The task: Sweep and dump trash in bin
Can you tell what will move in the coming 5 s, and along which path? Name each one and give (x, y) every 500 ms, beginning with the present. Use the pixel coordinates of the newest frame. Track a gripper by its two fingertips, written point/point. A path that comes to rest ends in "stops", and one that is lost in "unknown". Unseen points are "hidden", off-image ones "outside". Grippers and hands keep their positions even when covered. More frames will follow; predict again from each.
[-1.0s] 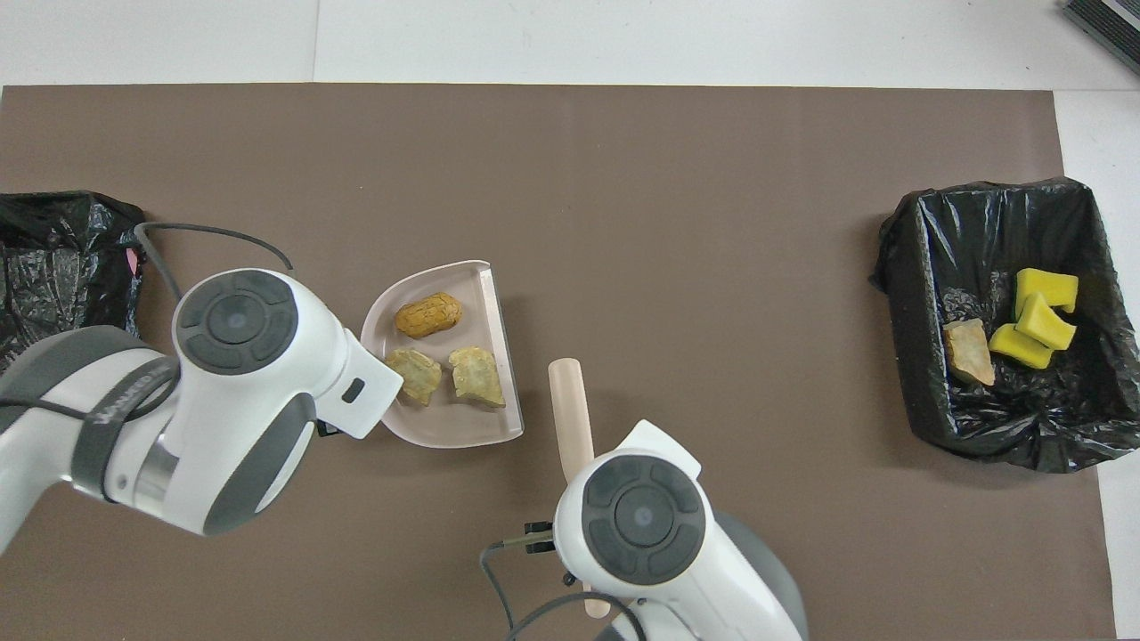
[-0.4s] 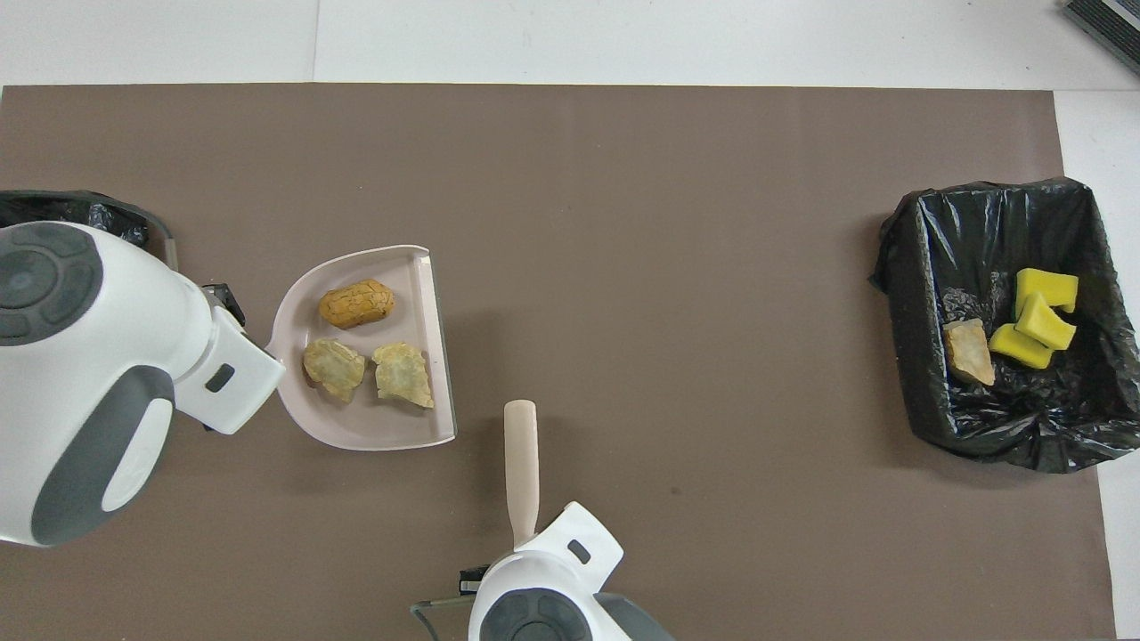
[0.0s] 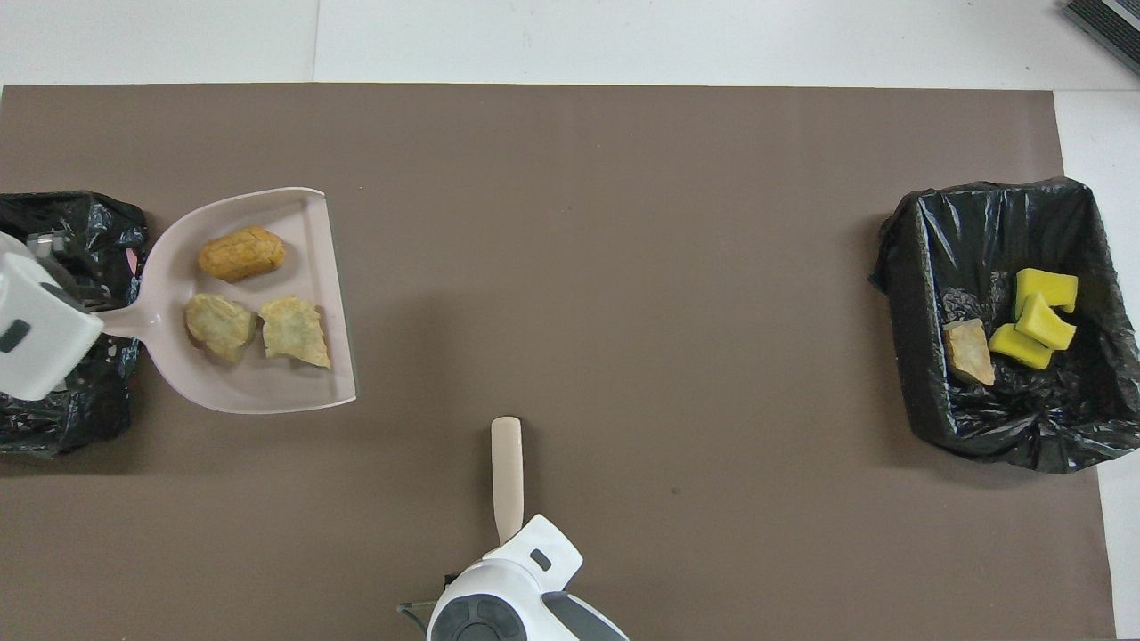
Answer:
pale pink dustpan: (232, 304) (32, 271) (0, 270) hidden hidden hidden (121, 242) (304, 239) (475, 252) (518, 254) (524, 255)
orange-brown nugget: (240, 253) (34, 219) hidden (16, 272) (31, 270) (48, 267) hidden hidden (48, 267) stops
yellowish food piece: (219, 326) hidden hidden (0, 340) (20, 327) (43, 312) hidden hidden (43, 312) stops
yellowish food piece: (296, 331) (58, 298) hidden (28, 326) (38, 323) (50, 320) (50, 320) hidden (50, 320) stops
robot's left gripper: (20, 324)/(13, 292) outside outside outside outside outside (49, 303)/(29, 278) (322, 309)/(298, 299) (468, 316)/(444, 312) (531, 310)/(509, 310) (545, 302)/(495, 304)
robot's right gripper: (532, 569)/(491, 570) (596, 516)/(517, 520) (710, 429)/(625, 445) (897, 335)/(814, 368) (1054, 311)/(966, 336) (1076, 313)/(979, 327) (1067, 315)/(970, 329) (1074, 324)/(977, 338) stops

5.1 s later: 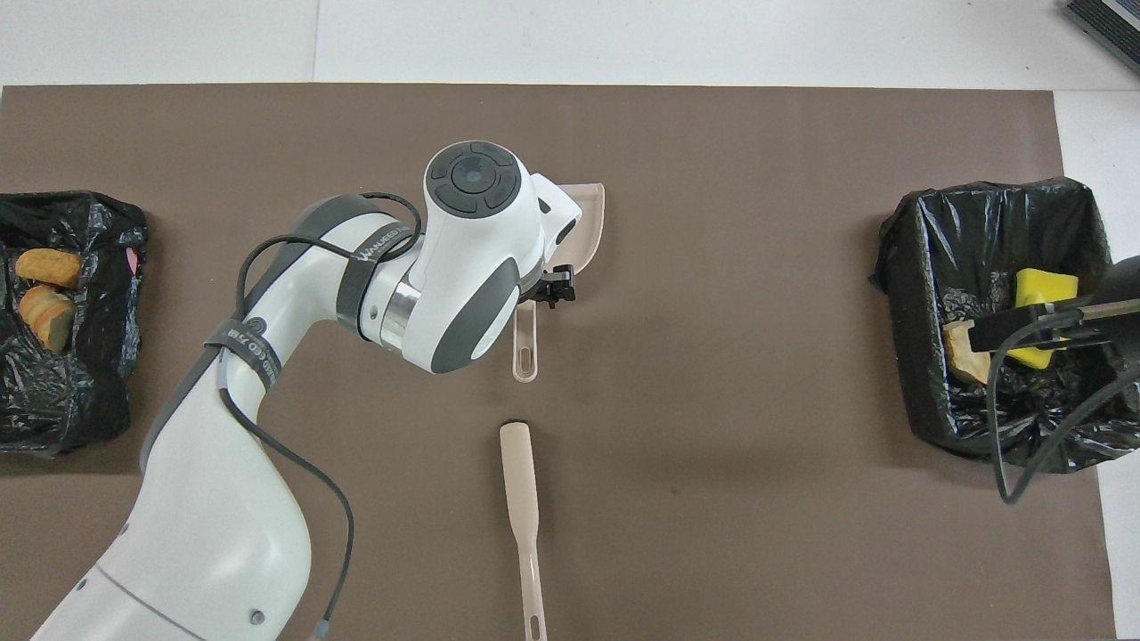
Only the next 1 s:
robot's left gripper: (546, 300)/(488, 302) (431, 305)/(354, 311) (217, 356)/(113, 354)

